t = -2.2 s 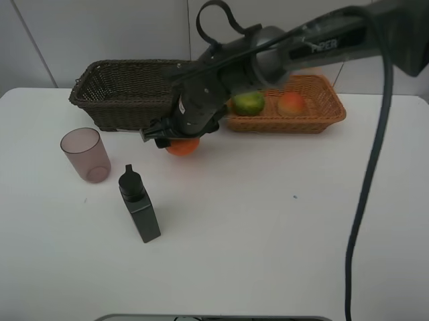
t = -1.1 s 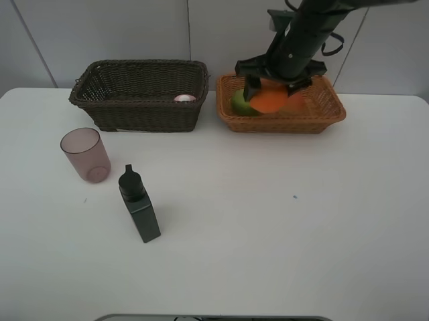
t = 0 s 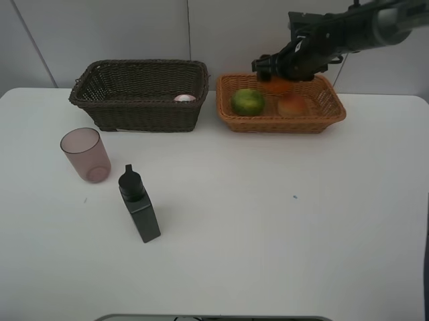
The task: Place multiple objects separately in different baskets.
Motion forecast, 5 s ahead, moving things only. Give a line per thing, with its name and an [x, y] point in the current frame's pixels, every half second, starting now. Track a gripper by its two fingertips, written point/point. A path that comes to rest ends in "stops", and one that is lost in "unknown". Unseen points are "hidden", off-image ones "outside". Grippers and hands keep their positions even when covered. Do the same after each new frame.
orange fruit: [276, 81] [269, 93] [265, 88] stops
right gripper: [261, 82]/[294, 80] [259, 82]/[309, 82] [266, 78]/[310, 78] [349, 93]/[408, 96] outside outside outside outside outside outside outside

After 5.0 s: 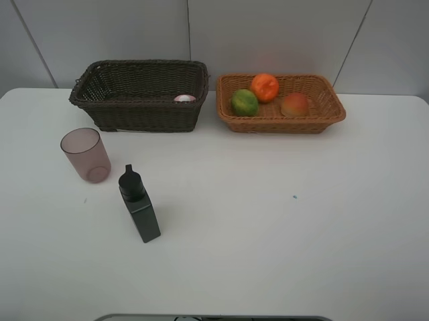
left gripper: outside outside outside outside outside [0, 143]/[46, 137] [10, 145]/[55, 140] [28, 149]/[71, 144] [45, 152]/[86, 149] [56, 154]/[92, 152] [64, 156]/[95, 155]

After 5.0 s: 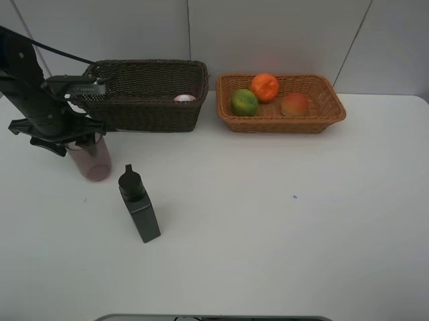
translucent pink cup: [88, 153] [86, 148] [84, 143] [81, 139] [68, 88] [81, 51] [104, 81] [107, 84] [108, 87] stops
left gripper: [64, 156]/[95, 155] [65, 151]/[89, 151] [67, 147]/[83, 146] [69, 143]/[77, 142] [55, 91]/[63, 90] [68, 53]/[75, 51] [94, 83]/[100, 81] [97, 86]/[103, 84] [92, 89]/[111, 86] [80, 82]/[115, 80] [69, 72]/[108, 72]

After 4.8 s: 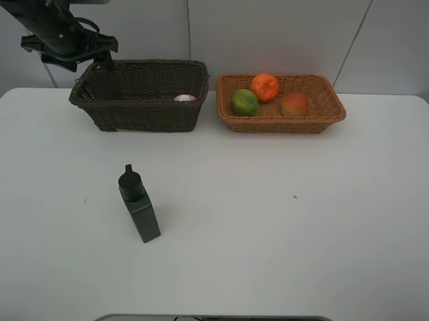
left gripper: [74, 72]/[111, 70] [63, 72]/[105, 73] [110, 107]/[158, 103] [100, 149]/[158, 138] [95, 185]/[151, 169] [102, 204]/[155, 187] [113, 215]/[163, 199] [125, 219]/[165, 205] [133, 216]/[161, 206] stops

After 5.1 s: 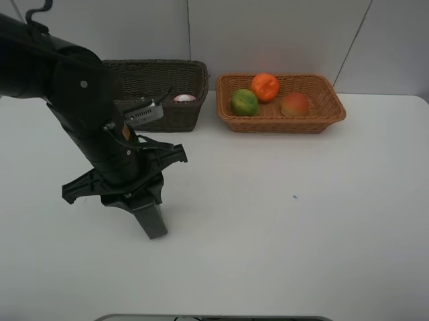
black bottle: [142, 203] [110, 134] [109, 56] [132, 58] [143, 80] [146, 91] stops
left gripper: [133, 213]/[160, 203] [97, 144]/[130, 135] [96, 62]/[125, 59] [122, 65]/[144, 62] [135, 85]/[154, 82] [135, 91]/[160, 86] [123, 72]/[161, 65] [110, 32]/[151, 29] outside outside outside

